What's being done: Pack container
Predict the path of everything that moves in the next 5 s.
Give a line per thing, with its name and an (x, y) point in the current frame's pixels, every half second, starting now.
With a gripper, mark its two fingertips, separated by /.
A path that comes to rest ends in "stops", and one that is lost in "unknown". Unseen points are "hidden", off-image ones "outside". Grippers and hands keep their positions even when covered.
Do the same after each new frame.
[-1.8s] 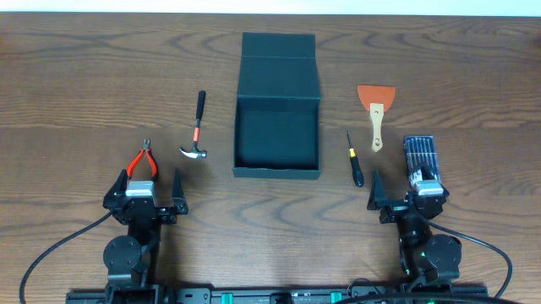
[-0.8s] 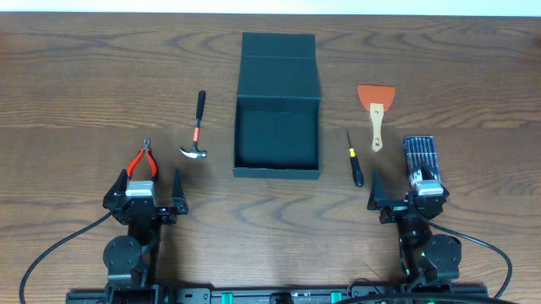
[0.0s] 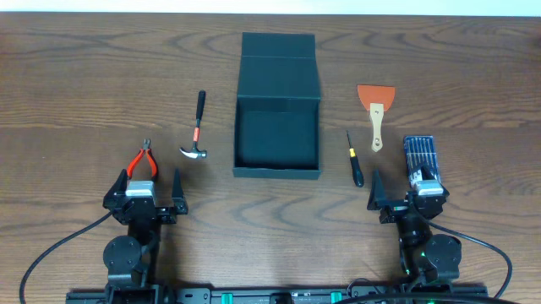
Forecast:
robot's right gripper: (375, 170)/(421, 167) (381, 165)/(428, 162) (379, 111)/(427, 101) (377, 117)/(421, 113) (418, 127)/(463, 127) (412, 154)/(452, 155) (413, 160)/(453, 159) (410, 162)/(449, 162) (400, 169)/(438, 168) stops

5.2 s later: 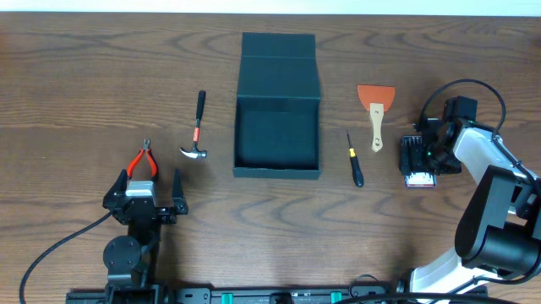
blue precision screwdriver set case: (418, 161) (418, 161) (419, 161) (420, 161) (421, 159) (422, 157) (422, 154) (419, 135) (400, 109) (345, 102) (296, 111)
robot's right gripper: (402, 168)/(435, 167) (402, 167)/(439, 166) (405, 164)/(440, 166) (408, 164)/(434, 166) (408, 164)/(434, 166) (408, 164)/(434, 166) (409, 162)/(436, 163) (406, 141)/(434, 140) (390, 109)/(419, 103) (327, 108)/(352, 93) (274, 124)/(298, 107)

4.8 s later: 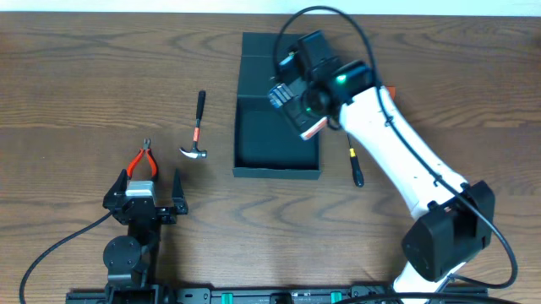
blue precision screwdriver set case: (298, 111) (295, 112) (292, 113) (292, 122) (292, 132) (294, 137) (295, 141) (295, 144) stops
robot's right gripper: (287, 119)/(311, 101) (272, 120)/(300, 110) (277, 119)/(306, 114) (280, 139)/(308, 137) (279, 136)/(306, 137) (282, 145)/(309, 146) (281, 145)/(310, 146) (279, 145)/(311, 146) (276, 141)/(308, 140) (269, 107)/(305, 104) (335, 102)/(377, 101)

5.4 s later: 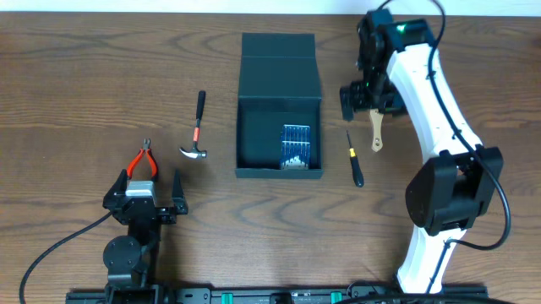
robot's right gripper: (350, 120)/(392, 116) (344, 170)/(382, 165) (340, 177)/(375, 173) (341, 174)/(370, 172) (344, 174)/(367, 171) (346, 175)/(365, 172) (350, 174)/(361, 173) (352, 174)/(358, 173) (345, 175)/(365, 172) (350, 179)/(364, 177) (354, 180)/(359, 179)

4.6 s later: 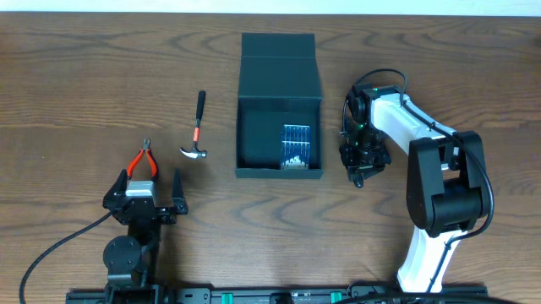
black and yellow screwdriver: (355, 162) (355, 162) (354, 155) (354, 145) (360, 129) (323, 120) (307, 113) (294, 121) (284, 135) (280, 136) (278, 136)
robot's right gripper: (351, 180)/(363, 178) (354, 180)/(359, 179) (351, 175)/(356, 174) (353, 162)/(358, 161) (356, 150)/(362, 150) (319, 146)/(324, 145) (299, 135)/(305, 135) (289, 142)/(294, 142) (281, 153)/(286, 153) (276, 152)/(282, 152) (275, 151)/(280, 152)

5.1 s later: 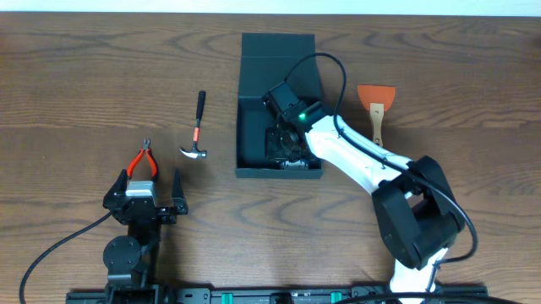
robot's right gripper: (275, 154)/(280, 154) (266, 158)/(280, 159) (251, 132)/(266, 132) (293, 93)/(315, 94) (346, 88)/(389, 94) (366, 124)/(406, 130) (362, 150)/(396, 156) (358, 142)/(390, 149) (364, 141)/(397, 145) (368, 138)/(399, 141) (369, 116)/(399, 119)

